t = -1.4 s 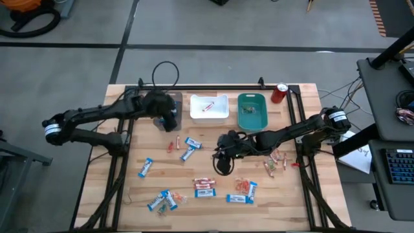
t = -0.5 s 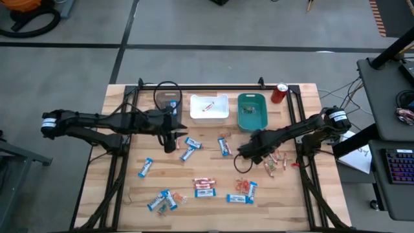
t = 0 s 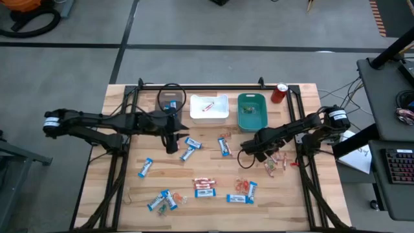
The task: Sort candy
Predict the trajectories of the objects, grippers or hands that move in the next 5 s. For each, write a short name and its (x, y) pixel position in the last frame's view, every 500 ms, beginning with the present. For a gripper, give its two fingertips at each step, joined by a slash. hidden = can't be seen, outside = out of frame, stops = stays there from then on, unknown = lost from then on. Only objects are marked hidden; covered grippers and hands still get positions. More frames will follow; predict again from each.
small orange-red wrapped candy: (277, 155) (277, 155) (277, 155) (277, 155) hidden hidden hidden hidden (245, 121) stops
robot's left gripper: (189, 130)/(189, 134) (189, 130)/(190, 134) (190, 129)/(190, 134) (192, 128)/(192, 133) (194, 130)/(194, 134) (193, 136)/(194, 140) (192, 141)/(192, 145) (188, 152)/(188, 160) (186, 151)/(188, 159) (186, 151)/(188, 158) (186, 154)/(187, 157)
robot's right gripper: (274, 148)/(277, 145) (273, 151)/(277, 148) (272, 151)/(276, 149) (271, 147)/(271, 147) (262, 140)/(262, 140) (252, 109)/(252, 109) (249, 110)/(251, 109) (243, 115)/(250, 112) (241, 120)/(248, 117) stops

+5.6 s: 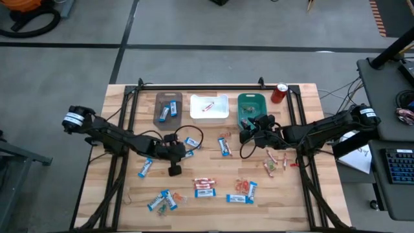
blue and white wrapped candy bar: (186, 155) (186, 155) (185, 155) (185, 155) (186, 155) (186, 155) (185, 154) (183, 149) (175, 126) (163, 113) hidden
robot's left gripper: (185, 156)/(185, 156) (188, 161)/(188, 161) (184, 160)/(184, 160) (179, 155)/(179, 161) (183, 152)/(183, 161) (183, 155)/(183, 157) (182, 156)/(182, 156) (183, 154)/(183, 154) (170, 119)/(170, 119) (164, 102)/(164, 102) (175, 109)/(175, 109)
robot's right gripper: (241, 122)/(247, 119) (241, 124)/(247, 120) (240, 126)/(246, 122) (240, 126)/(246, 122) (240, 126)/(246, 122) (240, 126)/(246, 122) (240, 126)/(246, 122) (240, 126)/(246, 122) (240, 126)/(246, 122) (240, 127)/(245, 123) (233, 135)/(237, 131)

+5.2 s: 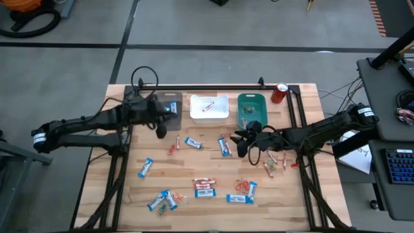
robot's left gripper: (176, 115)/(176, 115) (178, 129)/(178, 129) (179, 131)/(179, 131) (179, 132)/(179, 132) (181, 133)/(181, 133) (183, 134)/(183, 134) (181, 136)/(181, 136) (173, 142)/(173, 142) (175, 142)/(177, 144) stops
robot's right gripper: (230, 137)/(234, 133) (221, 145)/(225, 140) (229, 142)/(229, 135) (228, 137)/(228, 130) (228, 139)/(228, 134) (227, 137)/(227, 137) (232, 130)/(232, 129) (247, 114)/(247, 113) (246, 115)/(249, 111) (246, 115)/(250, 111) (249, 118)/(252, 114)

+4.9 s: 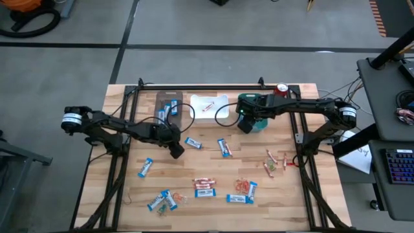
pink and white candy roll: hidden hidden (178, 144) (183, 141) (197, 112) stops
robot's left gripper: (176, 142)/(178, 144) (175, 143)/(177, 145) (177, 145)/(177, 146) (182, 141)/(182, 141) (194, 113)/(194, 114) (202, 105)/(202, 106) (201, 102)/(202, 107) (198, 120)/(199, 125) (194, 134)/(194, 140) stops
robot's right gripper: (248, 118)/(252, 113) (249, 119)/(253, 114) (249, 119)/(253, 114) (248, 118)/(252, 114) (245, 120)/(249, 116) (241, 120)/(245, 116) (234, 128)/(237, 124) (235, 151)/(238, 146) (250, 164)/(255, 160) (267, 175)/(271, 172) (267, 176)/(270, 173)

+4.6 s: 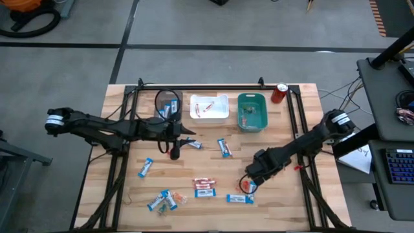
pink and white candy roll: hidden hidden hidden (241, 153) (226, 139) (220, 129) (218, 120) (215, 112) stops
robot's left gripper: (196, 135)/(196, 140) (196, 135)/(196, 140) (197, 135)/(197, 140) (200, 136)/(200, 141) (201, 135)/(201, 140) (200, 133)/(200, 138) (198, 135)/(198, 140) (193, 155)/(192, 160) (177, 158)/(177, 163) (172, 150)/(172, 158) (170, 151)/(170, 158)
robot's right gripper: (268, 175)/(272, 172) (266, 176)/(269, 174) (266, 174)/(266, 174) (247, 158)/(247, 158) (230, 143)/(230, 143) (220, 112)/(220, 112) (218, 111)/(219, 111) (214, 139)/(214, 138) (226, 156)/(226, 156) stops

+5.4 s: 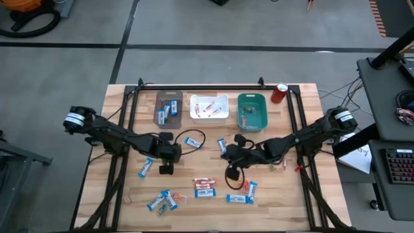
small red wrapped candy: hidden (193, 151) (197, 151) (202, 150) (203, 149) (206, 143) (212, 134) hidden hidden hidden hidden
robot's left gripper: (174, 154)/(174, 155) (196, 152)/(196, 152) (198, 152)/(198, 153) (202, 153)/(202, 153) (205, 148)/(205, 148) (205, 145)/(205, 148) (199, 136)/(201, 142) (181, 141)/(182, 145) (153, 147)/(157, 154) (144, 156)/(151, 164) (143, 166)/(148, 172)
robot's right gripper: (221, 157)/(221, 157) (205, 157)/(205, 157) (203, 153)/(203, 152) (200, 152)/(202, 143) (201, 147)/(202, 143) (202, 144)/(202, 144) (226, 114)/(226, 114) (251, 104)/(252, 104) (247, 107)/(253, 104) (245, 108)/(252, 105) (244, 110)/(250, 107)

